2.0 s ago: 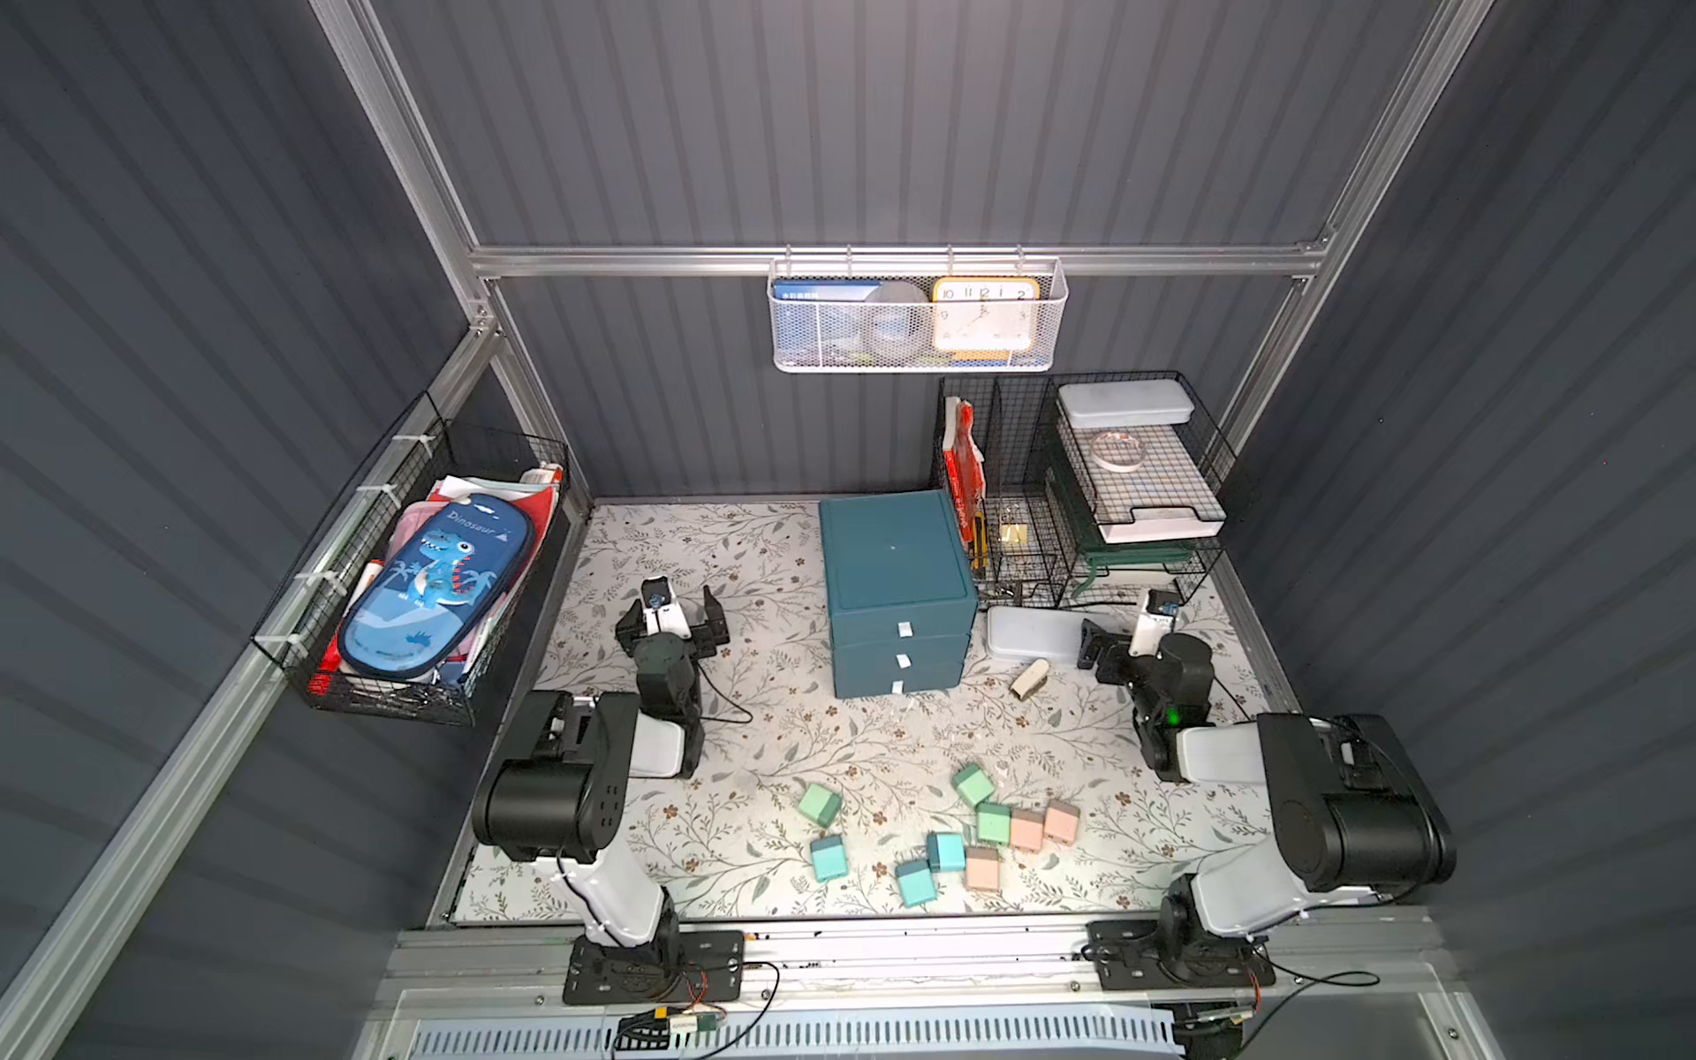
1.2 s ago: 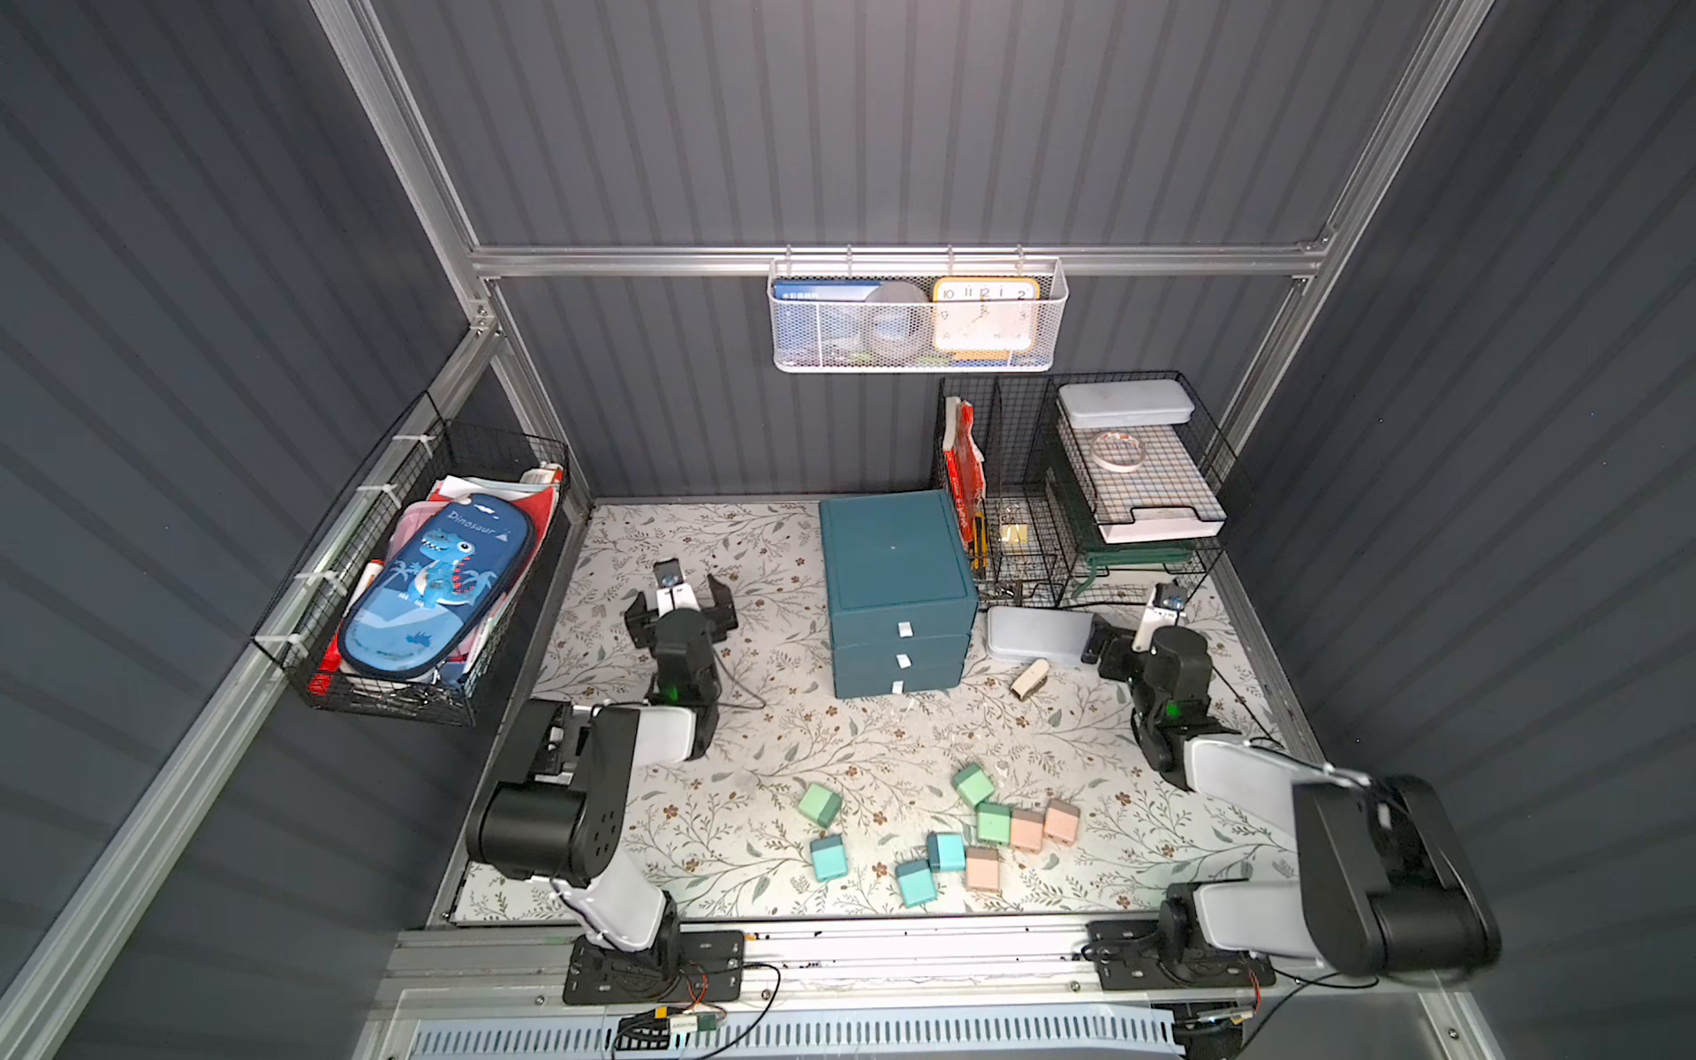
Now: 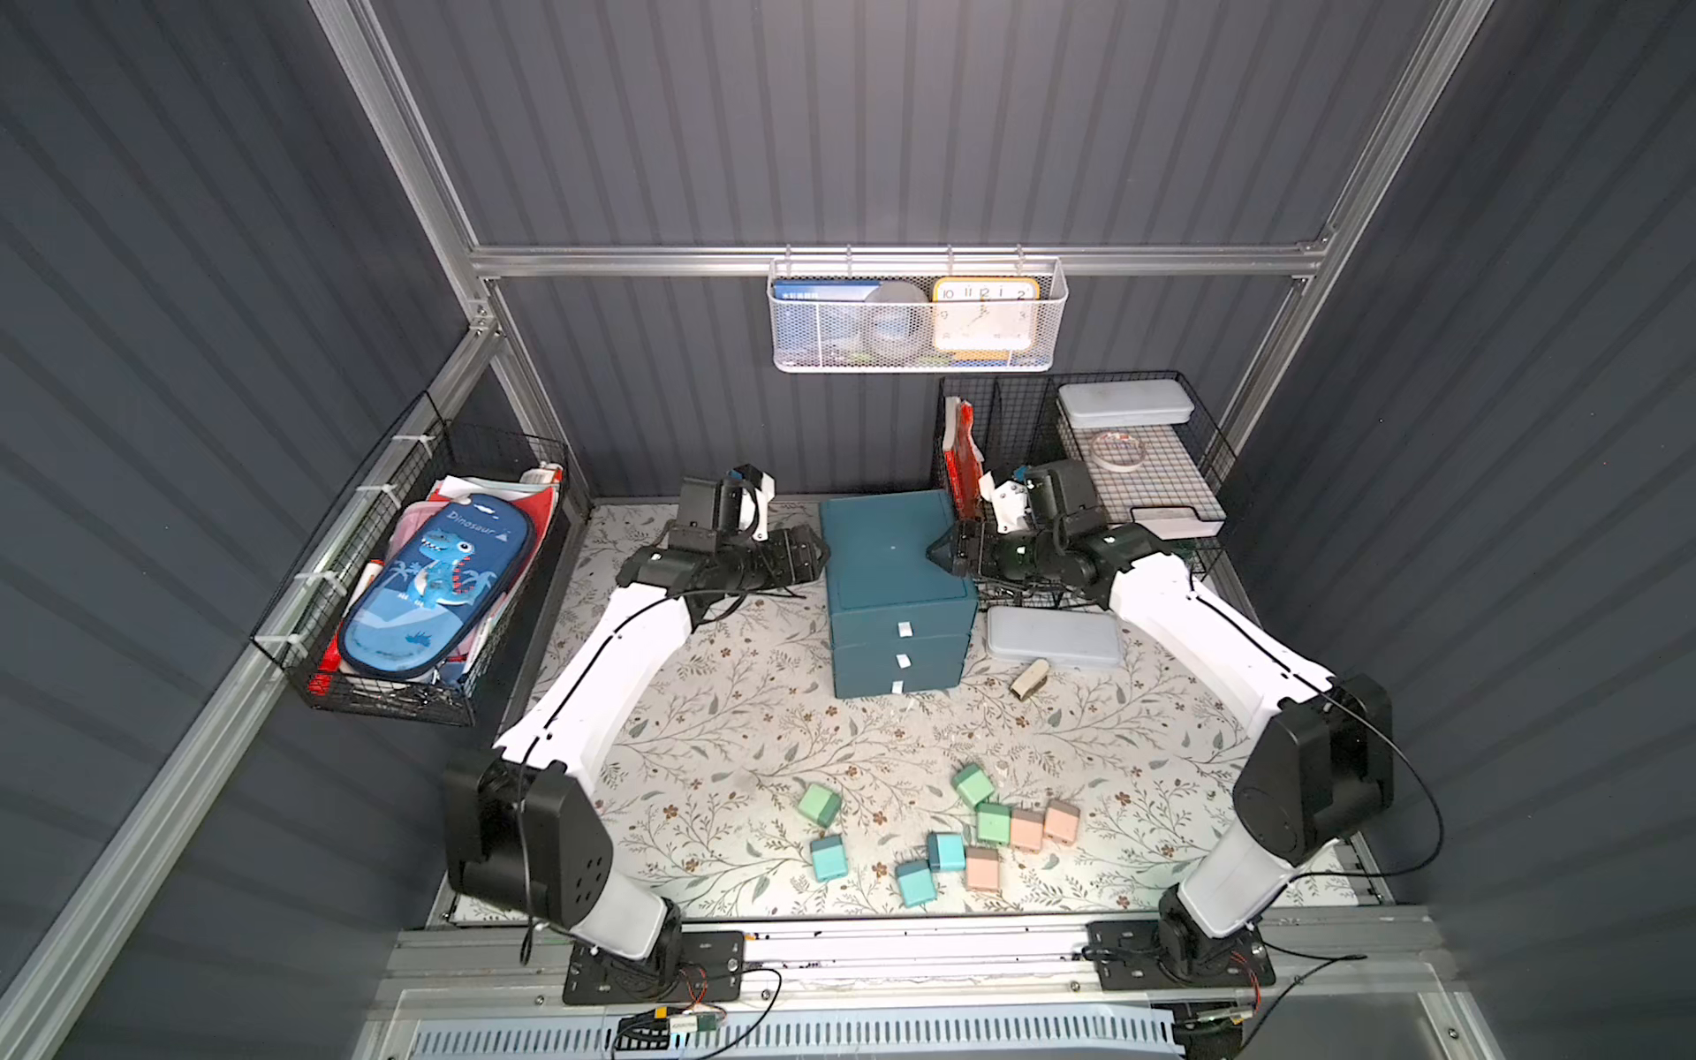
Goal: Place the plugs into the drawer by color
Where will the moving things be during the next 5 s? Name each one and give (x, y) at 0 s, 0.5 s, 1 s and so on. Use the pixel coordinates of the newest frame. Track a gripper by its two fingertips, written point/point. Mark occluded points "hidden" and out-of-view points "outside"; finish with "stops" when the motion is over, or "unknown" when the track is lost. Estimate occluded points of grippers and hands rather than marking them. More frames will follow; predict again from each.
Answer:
teal drawer cabinet: (896, 591) (856, 583) (833, 578) (819, 575) (816, 575) (808, 575) (811, 575) (811, 575) (813, 575) (823, 582) (826, 583)
left gripper: (819, 530)/(822, 564) (808, 543)/(824, 572) (802, 561)/(811, 592) (802, 581)/(808, 609) (785, 571)/(796, 598) (742, 541)/(758, 570) (758, 556)/(771, 583) stops
right gripper: (930, 556)/(949, 527) (890, 538)/(909, 509) (897, 526)/(902, 502) (892, 544)/(905, 519) (890, 544)/(898, 518) (914, 527)/(904, 501) (874, 607)/(866, 588) (845, 599)/(843, 591) (855, 611)/(854, 603) (877, 649)/(877, 643) (884, 664)/(884, 656)

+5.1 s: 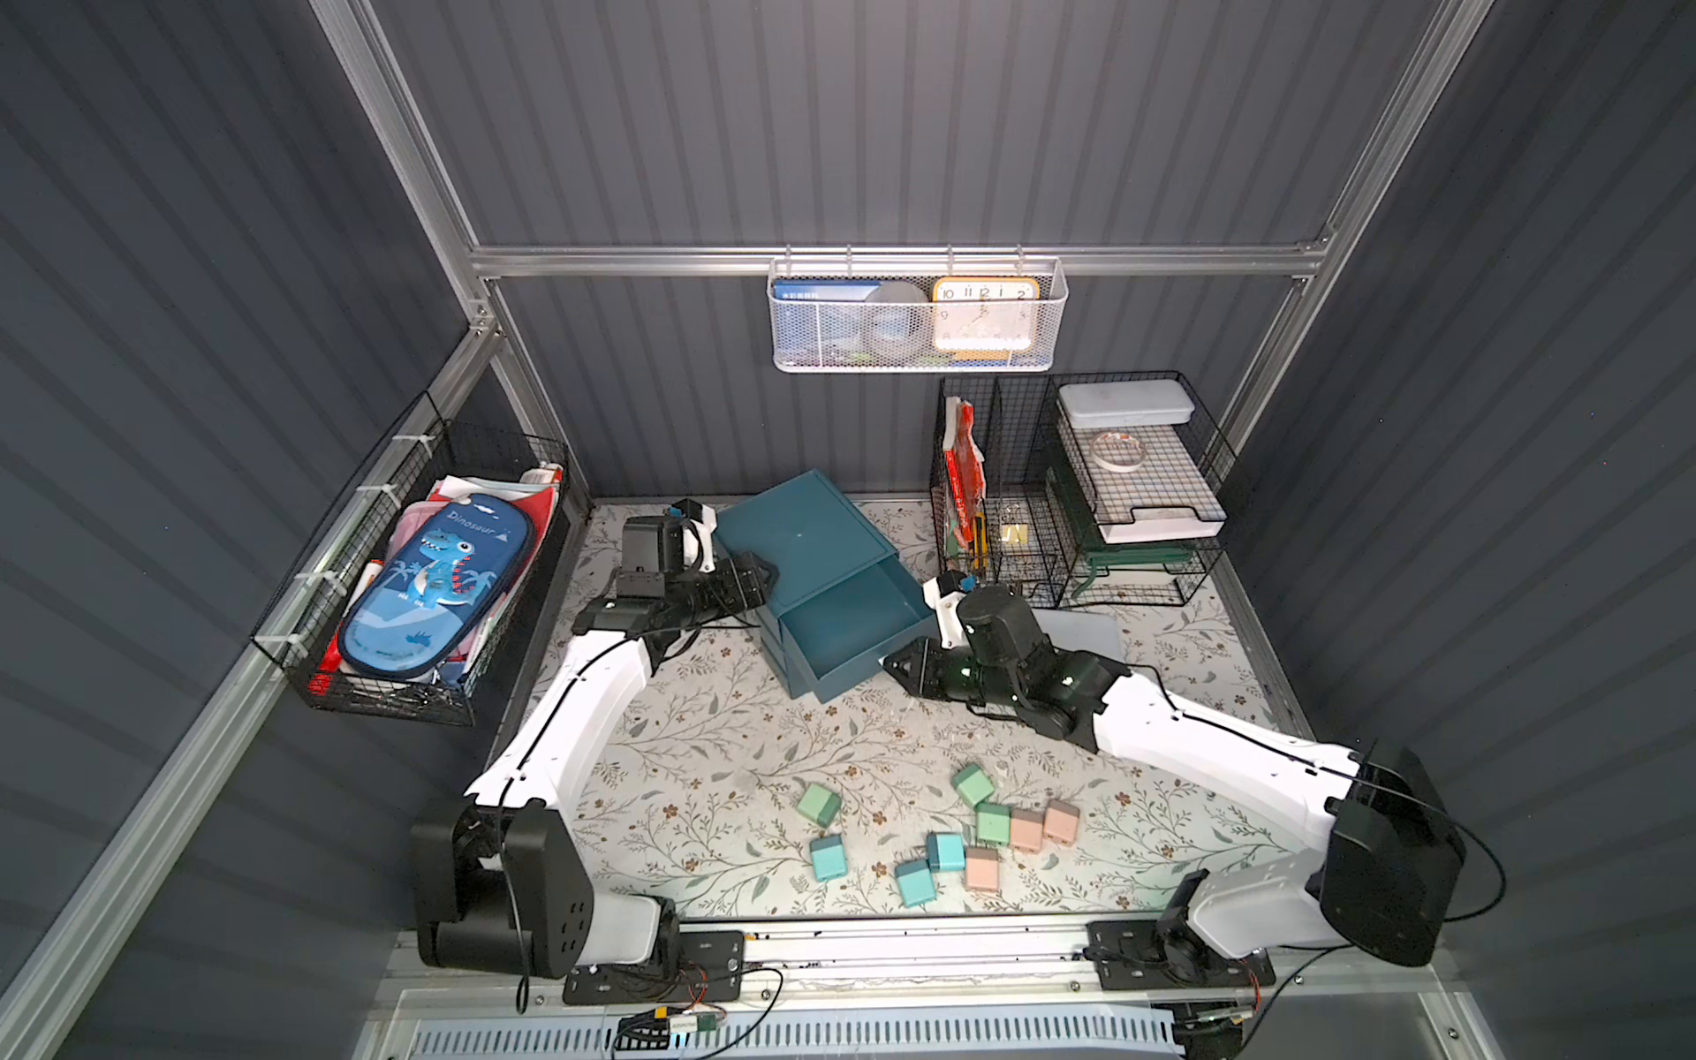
teal drawer cabinet: (827, 583) (827, 583) (829, 583) (833, 569) (838, 549) stops
left gripper: (760, 556)/(774, 583) (755, 551)/(768, 578) (764, 570)/(779, 597) (777, 542)/(795, 569) (784, 500)/(805, 527) (781, 500)/(799, 527) (776, 515)/(792, 542) (774, 523)/(790, 549) (774, 525)/(790, 551) (773, 515)/(789, 541) (771, 497)/(787, 523)
right gripper: (885, 665)/(885, 657) (901, 662)/(898, 641) (888, 581)/(896, 556) (891, 553)/(903, 527) (902, 559)/(911, 530) (930, 598)/(934, 571) (981, 755)/(978, 723) (964, 789)/(980, 759) (963, 798)/(980, 770) (962, 741)/(978, 715) (957, 635)/(973, 609)

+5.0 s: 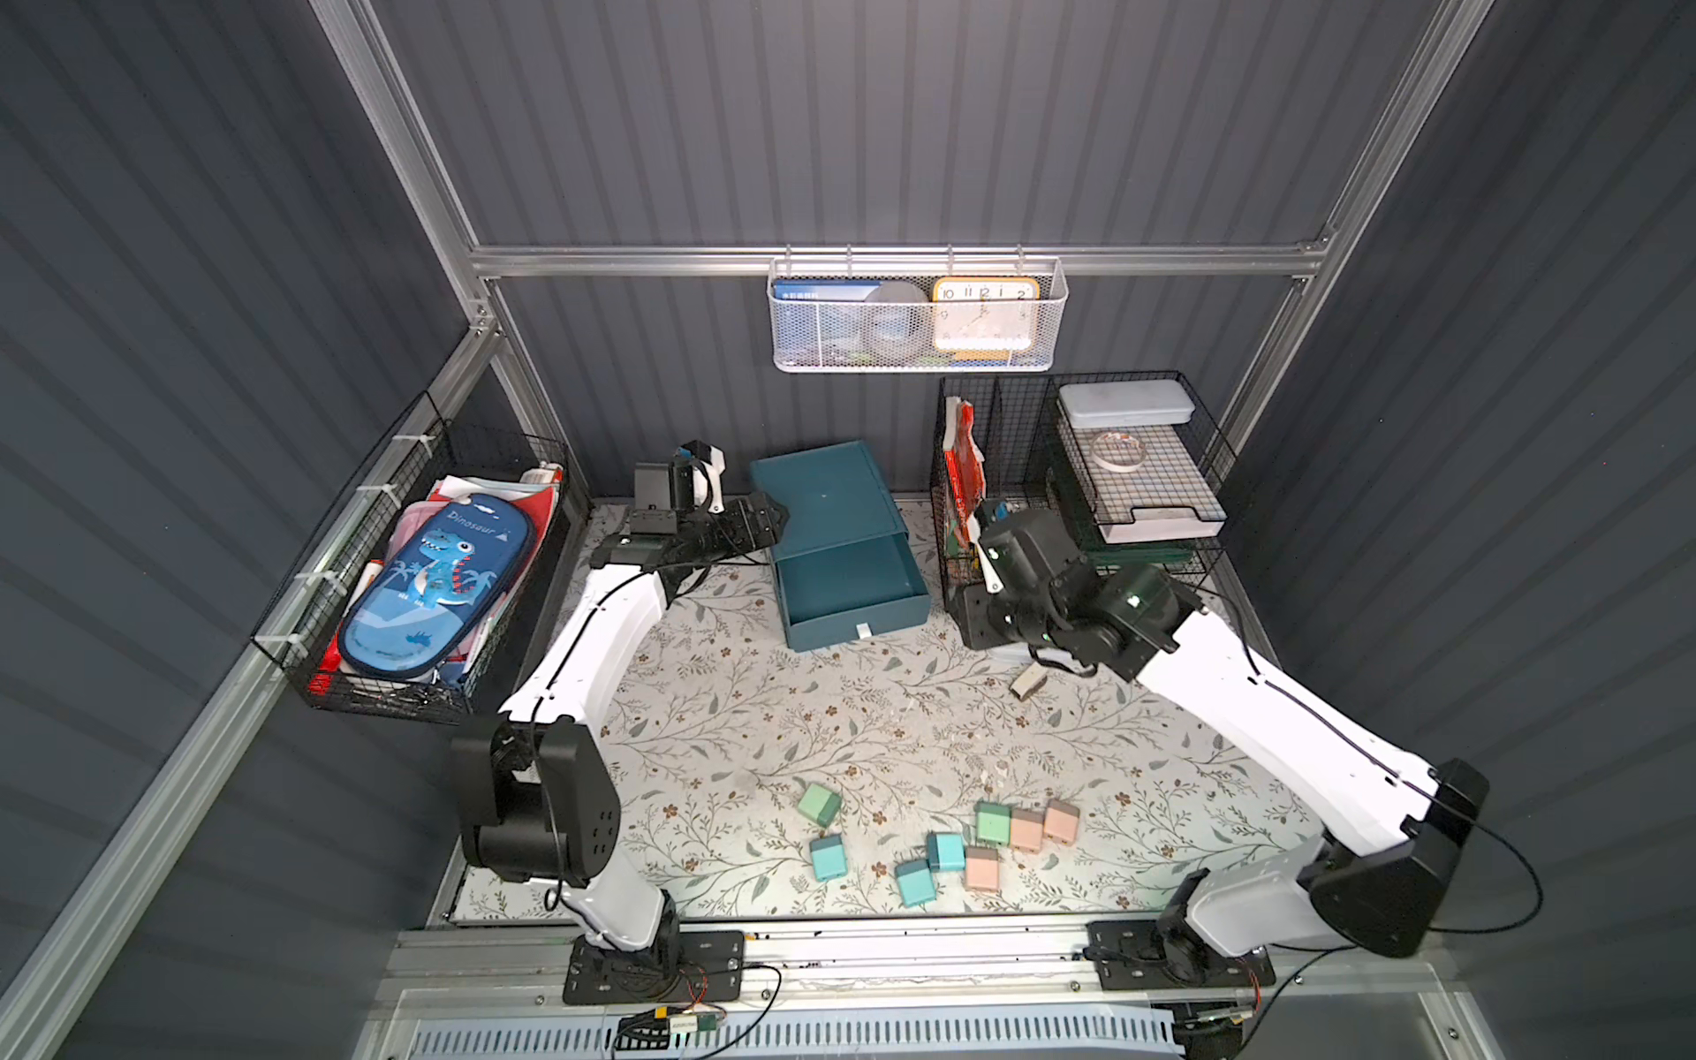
right gripper: (957, 628)/(972, 602) (880, 572)/(896, 549) (877, 594)/(893, 572) (907, 603)/(925, 579) (937, 613)/(957, 585) (967, 623)/(988, 591) (973, 718)/(992, 685) (979, 813)/(996, 779) (980, 835)/(995, 801) stops

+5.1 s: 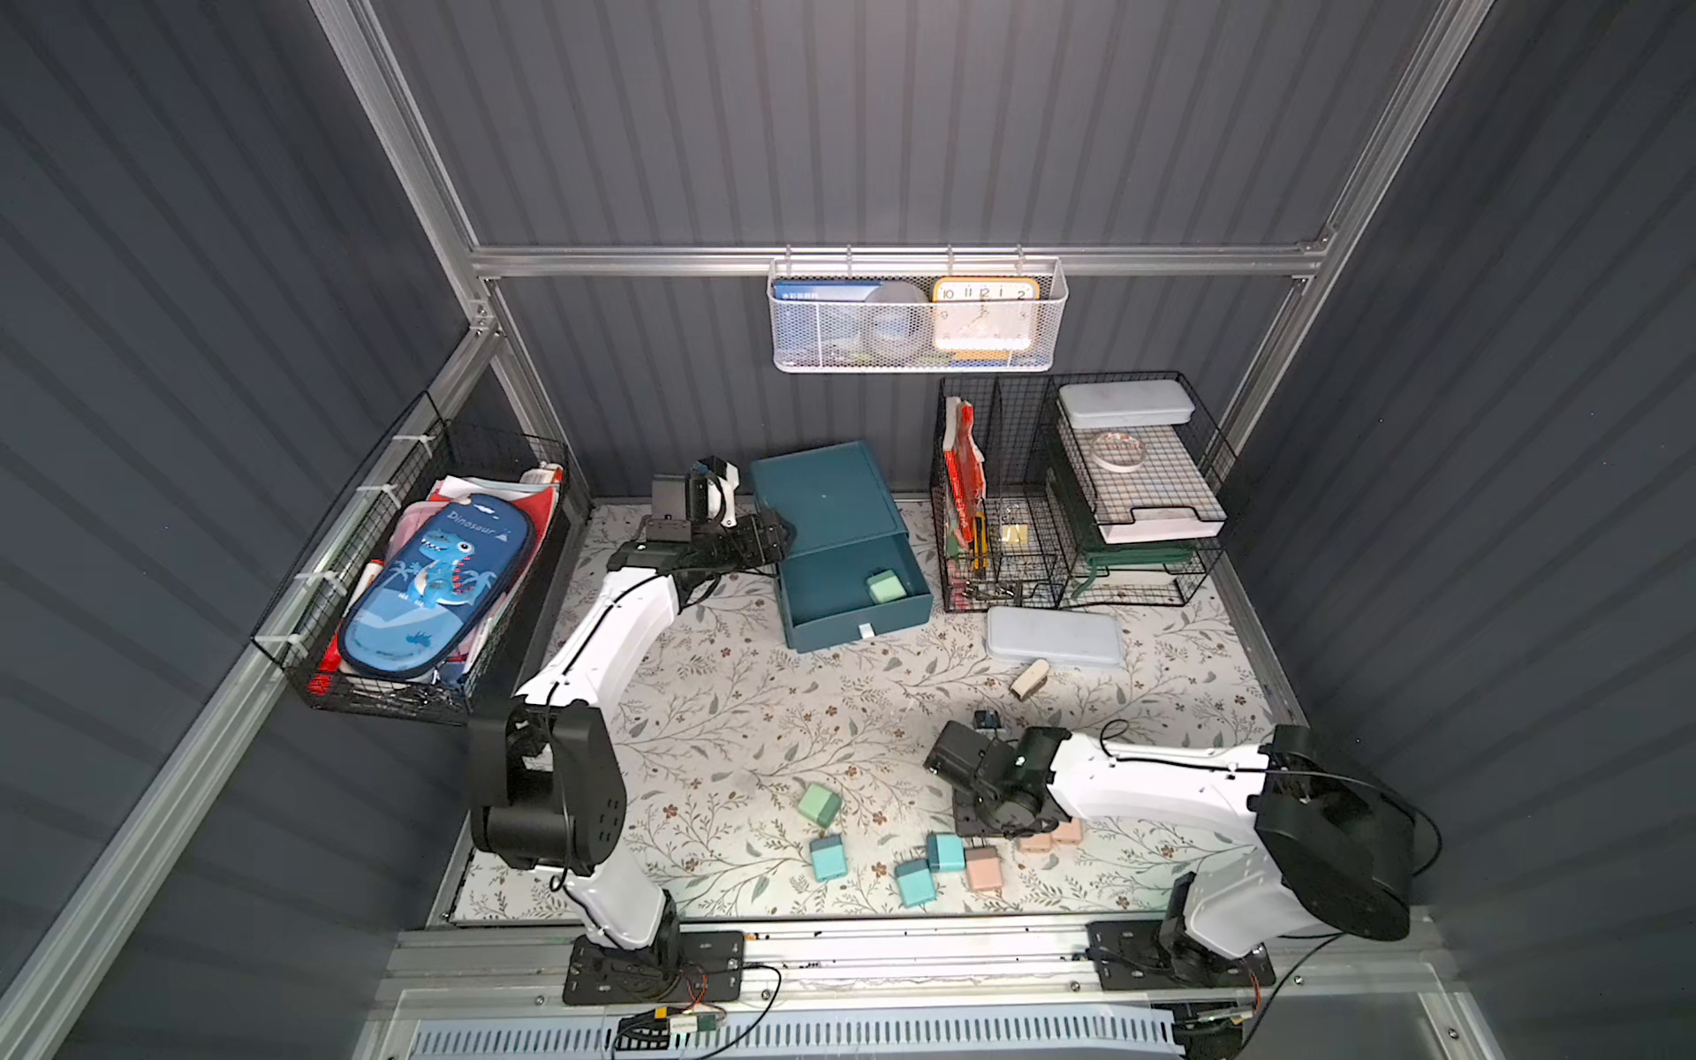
right gripper: (978, 832)/(1002, 814) (970, 773)/(994, 755) (949, 669)/(973, 651) (886, 591)/(910, 575) (847, 590)/(871, 574) (843, 604)/(868, 588) (842, 594)/(869, 577) (840, 578)/(869, 559) (835, 705)/(866, 687) (818, 816)/(853, 799) (806, 825)/(841, 807)

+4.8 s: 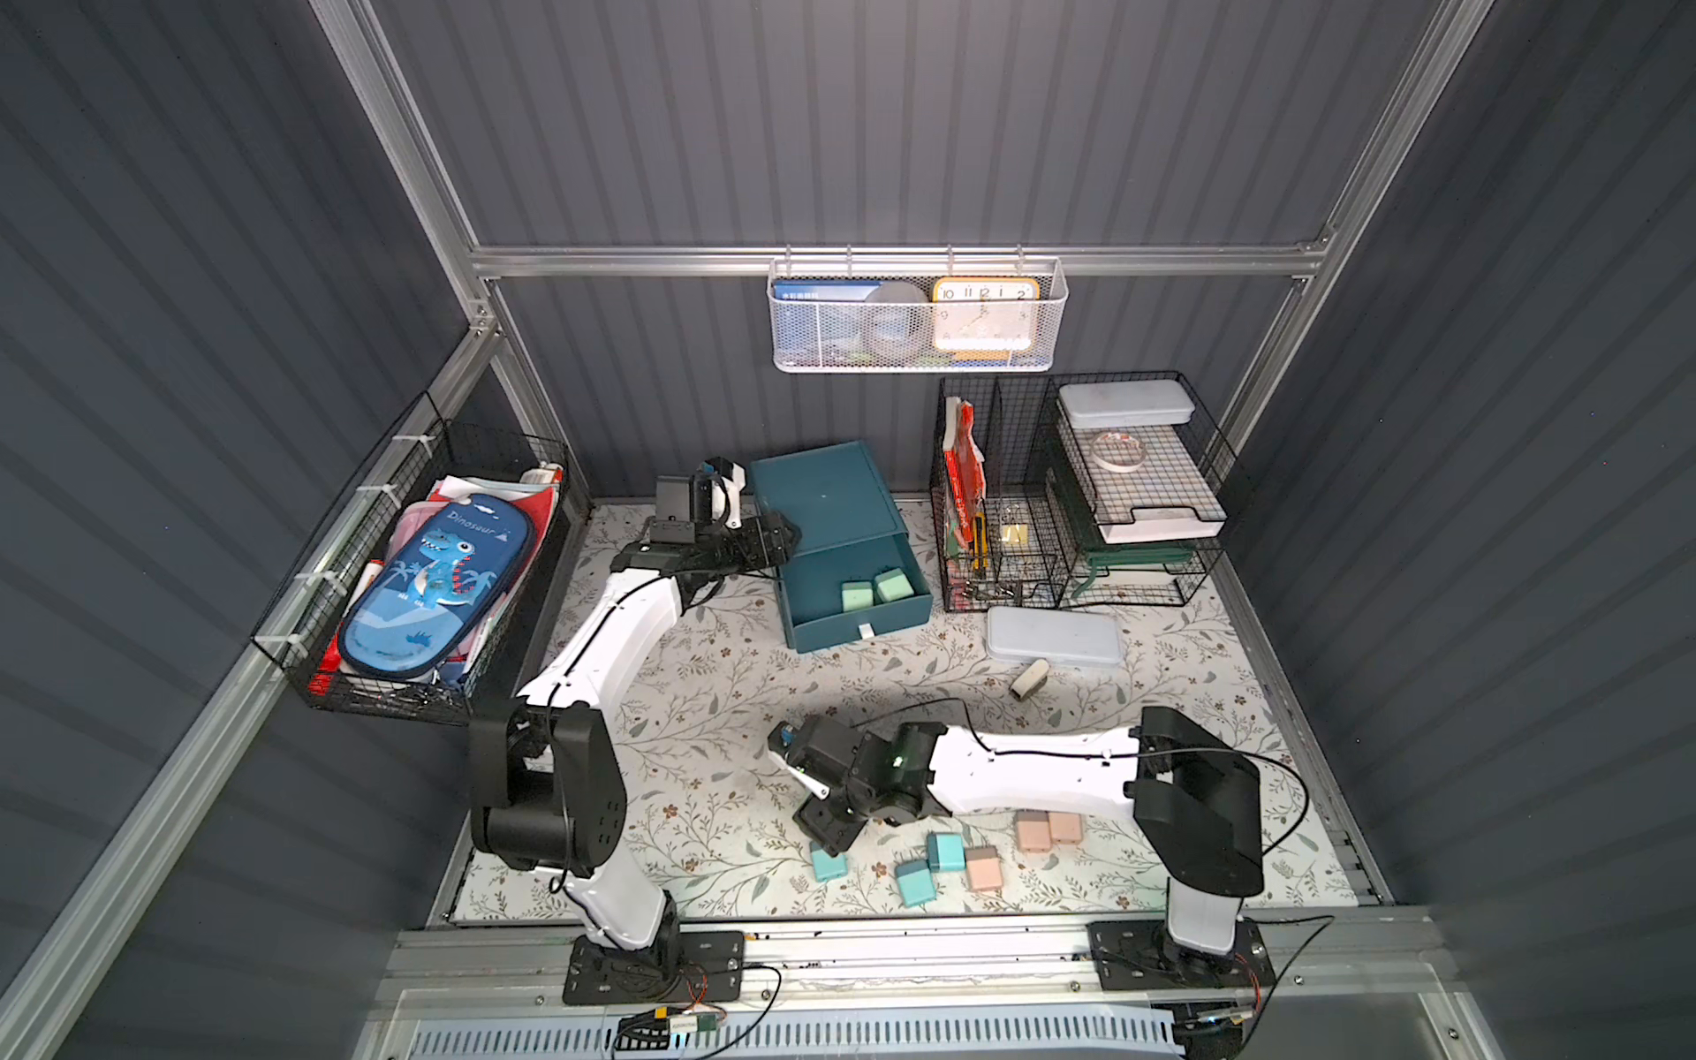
green plug: hidden hidden hidden hidden (840, 599) hidden hidden hidden (803, 599) stops
left gripper: (782, 514)/(798, 541) (782, 514)/(798, 541) (782, 514)/(798, 541) (782, 514)/(798, 541) (781, 515)/(797, 541) (776, 518)/(792, 544) (773, 515)/(789, 542) (768, 503)/(785, 530) (761, 488)/(779, 517) stops
right gripper: (806, 827)/(840, 808) (806, 821)/(843, 806) (803, 814)/(837, 798) (813, 768)/(841, 753) (828, 616)/(852, 595) (807, 609)/(833, 591) (794, 605)/(822, 588) (805, 620)/(834, 602) (838, 654)/(865, 636) (851, 673)/(876, 657) (848, 658)/(872, 647)

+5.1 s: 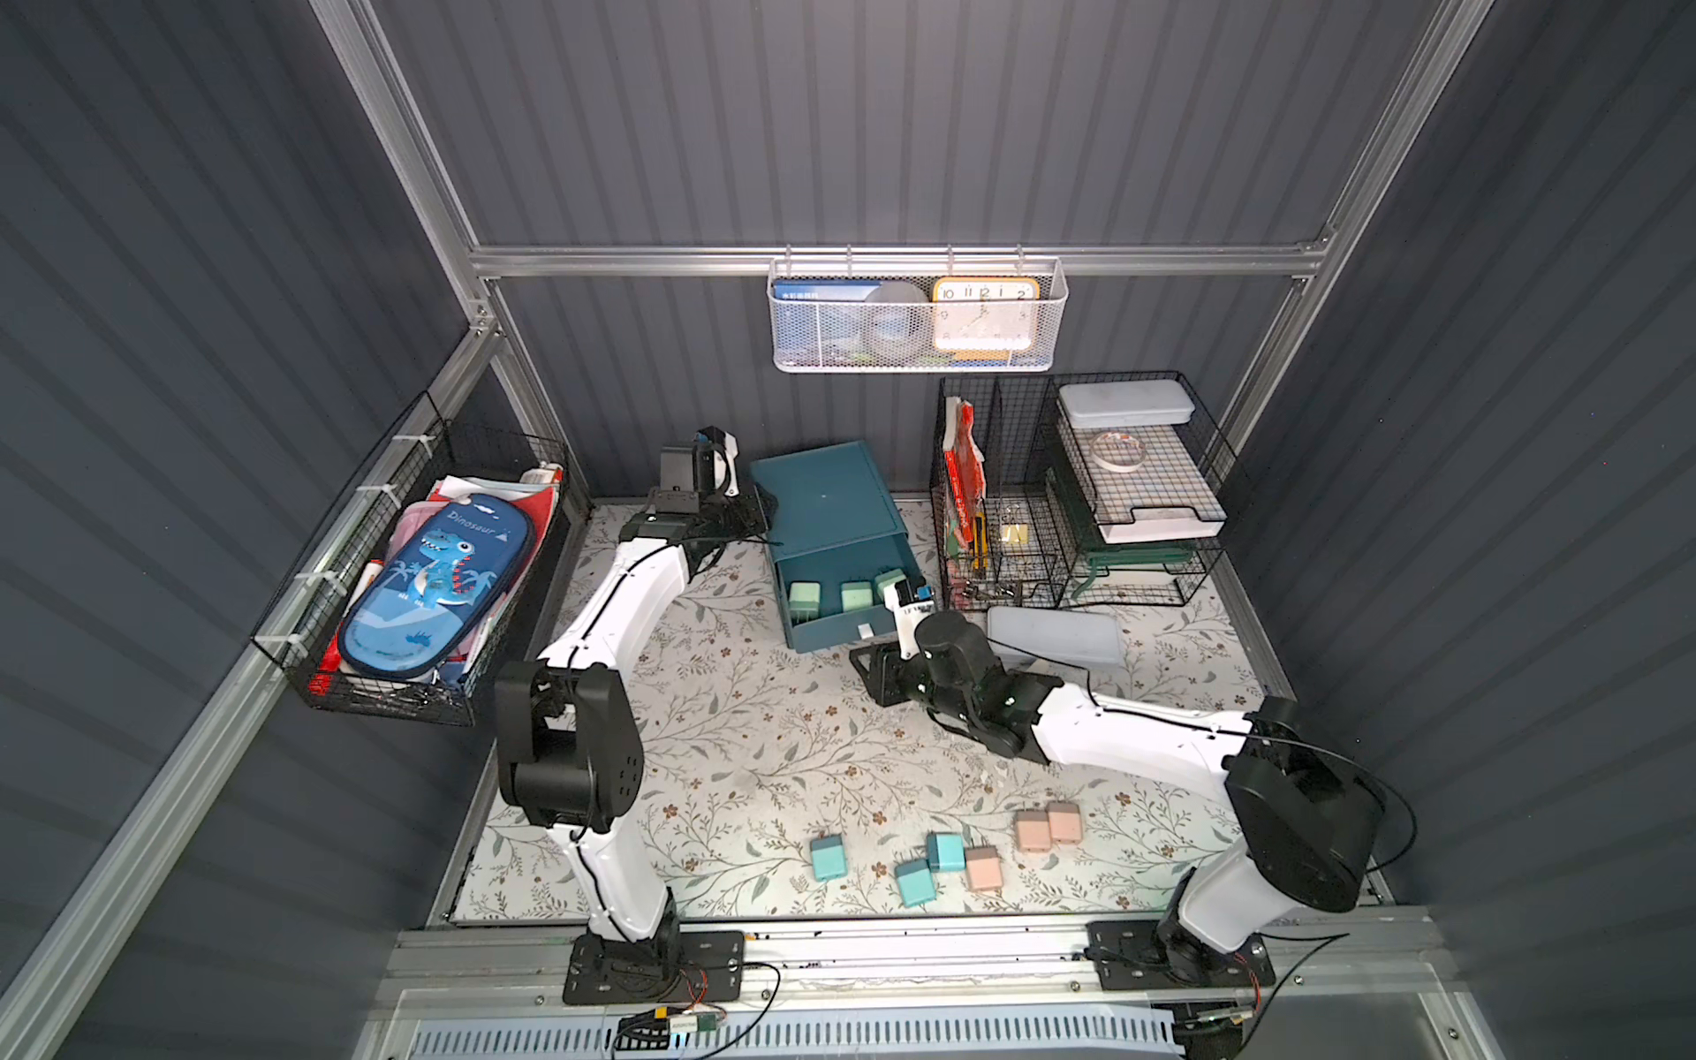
green plug: (893, 586) (888, 581) (882, 567) (877, 551) hidden hidden hidden hidden hidden hidden hidden
green plug: (856, 596) (853, 589) (844, 575) (837, 559) hidden hidden hidden hidden hidden hidden hidden
green plug: (803, 599) (800, 594) (794, 578) (790, 564) hidden hidden hidden hidden hidden hidden hidden
right gripper: (848, 655)/(872, 644) (833, 635)/(857, 624) (822, 617)/(846, 607) (807, 596)/(831, 585) (807, 579)/(830, 569) (856, 591)/(871, 580) (867, 595)/(879, 585) (858, 595)/(869, 584) (840, 599)/(848, 589) (841, 600)/(846, 595) (848, 615)/(853, 609)

